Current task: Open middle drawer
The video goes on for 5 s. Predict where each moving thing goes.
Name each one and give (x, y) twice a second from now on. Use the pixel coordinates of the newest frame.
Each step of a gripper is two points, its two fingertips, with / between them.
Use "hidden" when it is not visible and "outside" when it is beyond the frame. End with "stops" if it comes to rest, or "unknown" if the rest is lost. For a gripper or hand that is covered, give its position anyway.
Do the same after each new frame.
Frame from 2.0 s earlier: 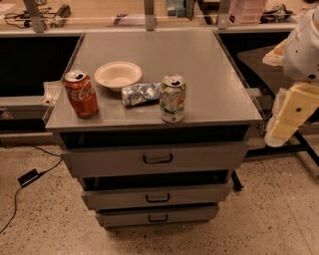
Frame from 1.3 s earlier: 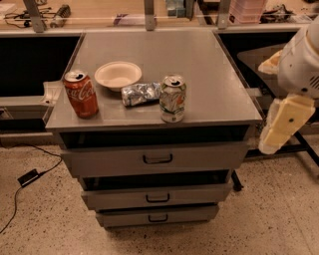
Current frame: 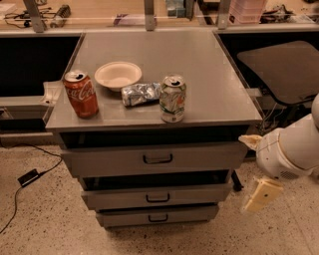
gripper: (239, 138)/(244, 212) (233, 154)/(244, 224) (229, 169)/(248, 237) (226, 169)/(246, 236) (212, 173)/(233, 238) (199, 180)/(217, 244) (187, 187)/(204, 248) (190, 189)/(205, 249) (192, 190)/(206, 250) (195, 189)/(211, 247) (192, 189)/(214, 245)

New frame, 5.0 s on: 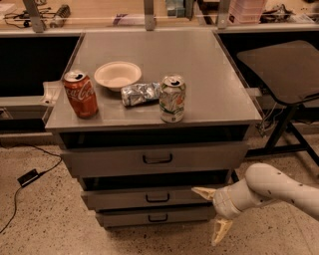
gripper: (192, 189)/(214, 245) (194, 186)/(215, 241) (197, 181)/(216, 234) (201, 182)/(219, 232) (202, 181)/(219, 229) (203, 181)/(216, 225) (202, 181)/(211, 215) (200, 182)/(209, 215) (198, 183)/(209, 219) (199, 189)/(208, 219) (201, 195)/(209, 221)

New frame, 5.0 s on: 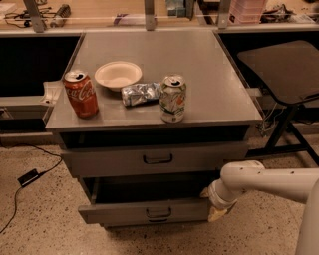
gray drawer with black handle: (156, 200) (156, 200) (156, 200) (156, 201) (156, 203) (156, 205) (156, 208) stops
gripper: (201, 195)/(209, 221) (198, 185)/(216, 229) (199, 188)/(216, 233) (201, 197)/(214, 234) (201, 202)/(212, 233) (203, 212)/(212, 237) (207, 231)/(216, 251) (205, 228)/(223, 253) (199, 214)/(224, 253) (201, 213)/(220, 251) (203, 211)/(216, 247)

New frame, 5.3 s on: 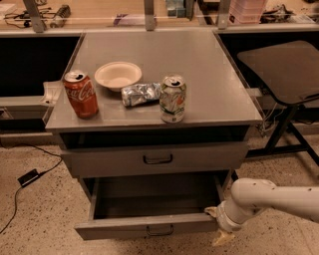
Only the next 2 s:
gray drawer with black handle: (156, 208) (156, 212) (156, 216) stops
gripper: (205, 210)/(213, 245) (205, 217)/(215, 250) (206, 224)/(217, 253) (207, 225)/(229, 253) (204, 210)/(237, 253)

